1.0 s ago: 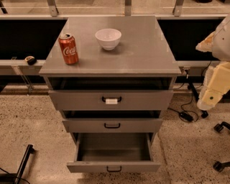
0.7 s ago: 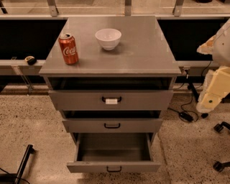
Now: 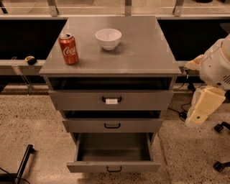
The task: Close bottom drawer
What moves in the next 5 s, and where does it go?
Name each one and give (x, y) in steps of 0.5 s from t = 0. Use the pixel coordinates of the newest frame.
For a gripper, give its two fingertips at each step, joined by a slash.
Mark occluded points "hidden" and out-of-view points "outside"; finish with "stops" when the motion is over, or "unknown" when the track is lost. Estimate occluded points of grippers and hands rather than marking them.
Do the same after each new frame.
robot gripper: (185, 65)/(189, 125) (178, 84)/(182, 139) (171, 103)/(174, 154) (164, 119)/(166, 165) (158, 129)/(158, 171) (152, 136)/(152, 176) (148, 141)/(148, 179) (142, 143)/(142, 180) (135, 148)/(137, 183) (135, 152)/(136, 183) (135, 163)/(136, 179)

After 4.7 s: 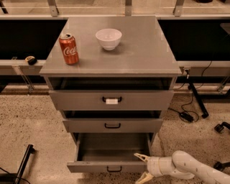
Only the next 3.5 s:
gray drawer with black handle: (114, 153) (114, 153) (114, 153) (114, 153) (114, 153) (114, 151) (114, 147) (114, 143)
robot gripper: (134, 155)/(136, 183) (136, 167)/(136, 177) (137, 172)/(137, 175) (137, 173)/(137, 175) (136, 171)/(136, 173) (133, 166)/(132, 168) (129, 159)/(129, 161) (128, 150)/(128, 152)

